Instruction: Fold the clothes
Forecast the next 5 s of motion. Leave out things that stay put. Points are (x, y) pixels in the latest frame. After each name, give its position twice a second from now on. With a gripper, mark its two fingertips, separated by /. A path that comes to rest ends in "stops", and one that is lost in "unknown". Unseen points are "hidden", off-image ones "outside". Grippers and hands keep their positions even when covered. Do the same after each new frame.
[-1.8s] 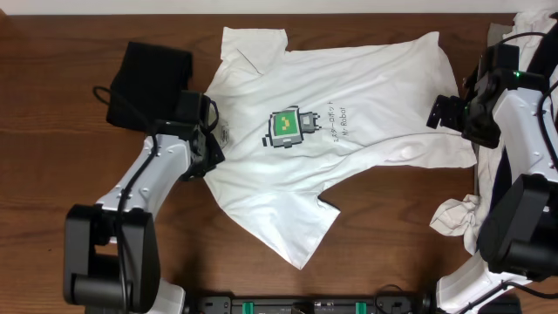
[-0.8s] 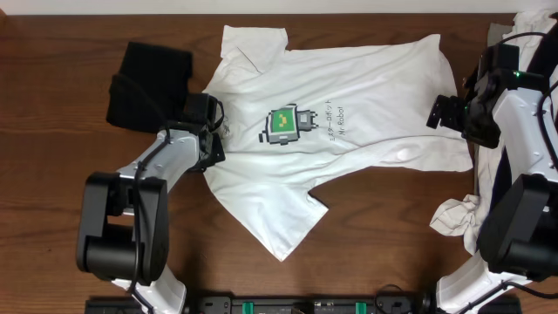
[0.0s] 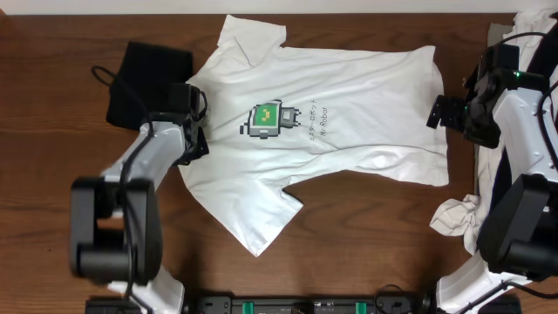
robot's left gripper: (177, 153)/(188, 150) (172, 163)/(192, 151) (193, 209)/(214, 198) (223, 234)/(243, 225) (240, 237)/(260, 229) (238, 244)/(257, 234) (238, 249)/(256, 237) (241, 247)/(258, 236) (245, 246)/(258, 237) (245, 245)/(258, 237) (246, 251)/(247, 250)
robot's right gripper: (431, 124)/(472, 139) (431, 124)/(472, 139) (431, 124)/(472, 139) (430, 123)/(470, 139) (430, 123)/(470, 138) (430, 123)/(470, 138) (430, 123)/(470, 138) (429, 122)/(470, 138) (422, 148)/(461, 167) (418, 167)/(450, 184) (433, 173)/(433, 173)

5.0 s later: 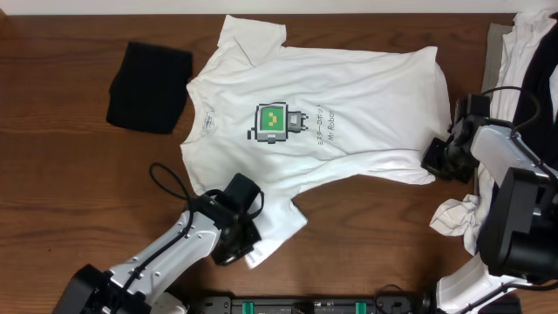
white T-shirt with robot print: (304, 127) (307, 132) (310, 136) (313, 140) (314, 138) (316, 133) (317, 125) (319, 120) (319, 115) (319, 112) (319, 109)
robot's left gripper: (246, 251)/(247, 250) (226, 258)/(227, 257) (211, 253)/(212, 252) (208, 248)/(208, 247) (207, 239)/(208, 239) (209, 209)/(210, 209) (213, 178)/(214, 178) (219, 145)/(219, 144) (222, 126)/(223, 126) (221, 103)/(221, 103) (222, 93)/(223, 93)
robot's right gripper: (433, 173)/(433, 173) (435, 183)/(435, 183) (437, 179)/(458, 187) (445, 187)/(451, 189) (454, 191)/(454, 191) (456, 176)/(456, 176) (457, 162)/(457, 162) (459, 150)/(459, 150) (461, 135)/(461, 135) (459, 124)/(459, 124) (455, 112)/(455, 112)

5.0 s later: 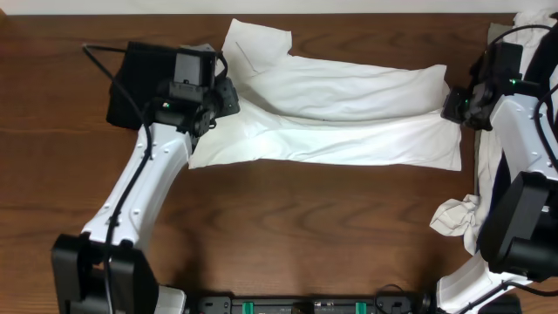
white T-shirt with robot print: (319, 109) (319, 108) (319, 108) (319, 108) (319, 108) (319, 108) (319, 110) (320, 118) (320, 127) (321, 132) (322, 133)
robot's left gripper: (222, 93)/(223, 93) (219, 96)/(220, 96) (205, 91)/(226, 87) (192, 116)/(216, 111) (196, 133)/(201, 132) (202, 150)/(206, 149) (205, 159)/(207, 159) (200, 174)/(201, 174) (193, 197)/(194, 197) (186, 164)/(187, 163) (180, 154)/(181, 154)
robot's right gripper: (455, 112)/(455, 112) (453, 110)/(453, 110) (438, 106)/(466, 114) (449, 115)/(456, 117) (429, 145)/(429, 145) (425, 161)/(425, 161) (426, 163)/(426, 163) (428, 168)/(428, 168) (435, 183)/(435, 183) (437, 190)/(437, 190) (413, 143)/(420, 144)

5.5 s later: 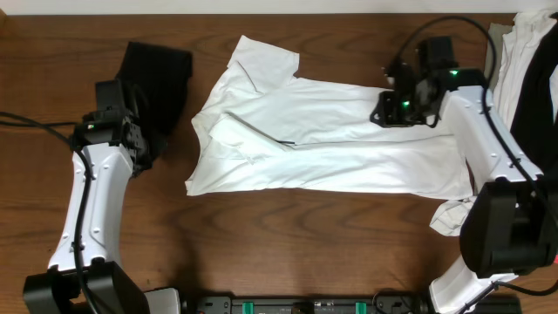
robot's left gripper: (143, 157)/(147, 153) (129, 170)/(162, 140) stops
robot's right gripper: (369, 118)/(375, 118) (279, 129)/(281, 128) (230, 154)/(236, 144) (229, 150)/(238, 137) (231, 149)/(238, 138) (234, 149)/(238, 142) (238, 135)/(238, 135) (248, 119)/(248, 119) (254, 101)/(255, 100) (277, 92)/(280, 89) (252, 138)/(259, 128)

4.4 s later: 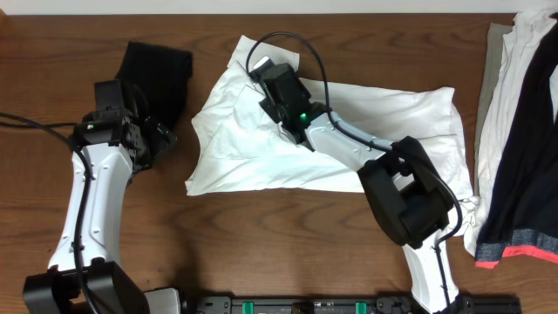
robot's right gripper: (275, 88)/(278, 86) (247, 127)/(255, 117) (264, 146)/(278, 128) (263, 141)/(277, 125) (265, 142)/(273, 133) (276, 131)/(278, 128) (283, 114)/(288, 109) (299, 119)/(310, 112) (305, 133)/(305, 133) (306, 158)/(306, 158) (305, 152)/(305, 152)

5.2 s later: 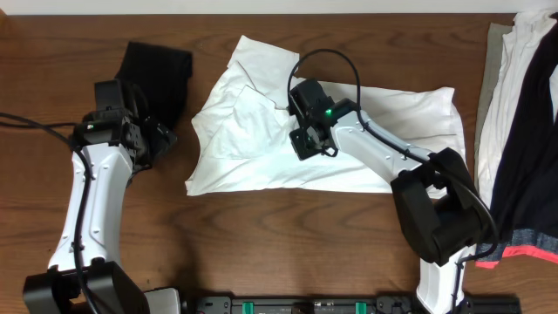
robot's right gripper: (305, 142)/(305, 142) (331, 134)/(331, 134) (330, 142)/(330, 142) (327, 147)/(327, 147) (328, 135)/(328, 135) (323, 129)/(323, 129) (301, 145)/(301, 145) (302, 145)/(302, 145) (302, 133)/(307, 132) (377, 94)/(386, 95) (431, 93)/(456, 101)

